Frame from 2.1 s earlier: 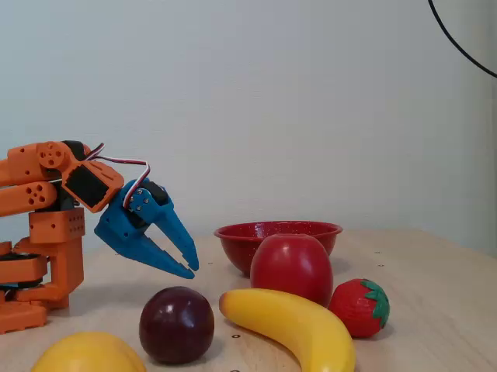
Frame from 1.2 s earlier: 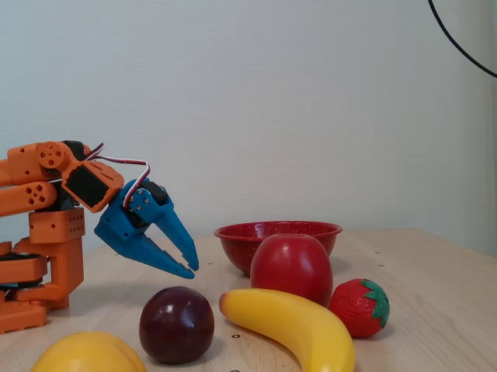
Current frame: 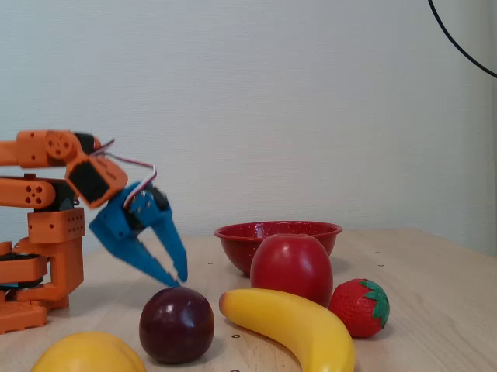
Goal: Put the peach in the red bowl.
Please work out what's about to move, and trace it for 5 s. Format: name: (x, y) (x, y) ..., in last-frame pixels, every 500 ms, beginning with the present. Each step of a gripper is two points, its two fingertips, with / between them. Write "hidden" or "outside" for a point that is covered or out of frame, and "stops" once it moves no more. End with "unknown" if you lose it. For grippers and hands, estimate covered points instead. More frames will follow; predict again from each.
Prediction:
blue robot gripper: (178, 287)/(184, 281) (169, 268)/(176, 262) (161, 250)/(169, 244) (143, 254)/(162, 249) (80, 309)/(148, 305) (51, 332)/(165, 317) (23, 354)/(181, 329) (1, 370)/(197, 342) (8, 370)/(210, 357) (16, 370)/(223, 370) (16, 370)/(210, 370)

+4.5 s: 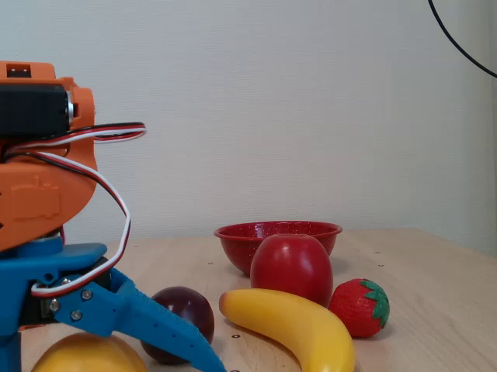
yellow-orange peach: (89, 366) (89, 366) (89, 366) (87, 364) (86, 362) (85, 359) (131, 286) (188, 194) (245, 103) (239, 136) (266, 191)
blue robot gripper: (16, 370)/(223, 370) (16, 370)/(210, 370) (17, 370)/(197, 370) (17, 370)/(185, 370) (16, 370)/(173, 370) (16, 370)/(161, 370) (76, 304)/(195, 293) (151, 220)/(240, 195) (226, 135)/(286, 96) (222, 161)/(269, 134) (248, 212)/(292, 193)

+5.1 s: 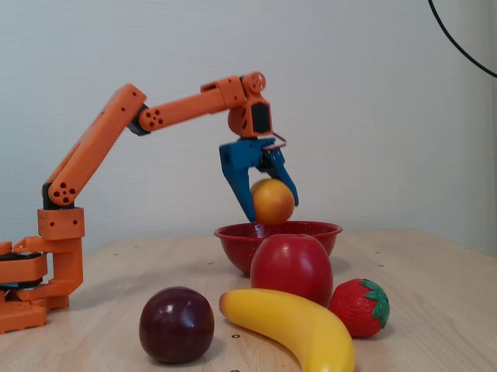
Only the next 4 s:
yellow-orange peach: (271, 202) (271, 221) (272, 240) stops
blue robot gripper: (253, 222)/(297, 205) (250, 233)/(301, 212) (247, 243)/(306, 219) (246, 198)/(291, 181) (215, 168)/(229, 162) (173, 206)/(181, 200) (184, 255)/(190, 247) (196, 270)/(200, 262) (197, 272)/(201, 265)

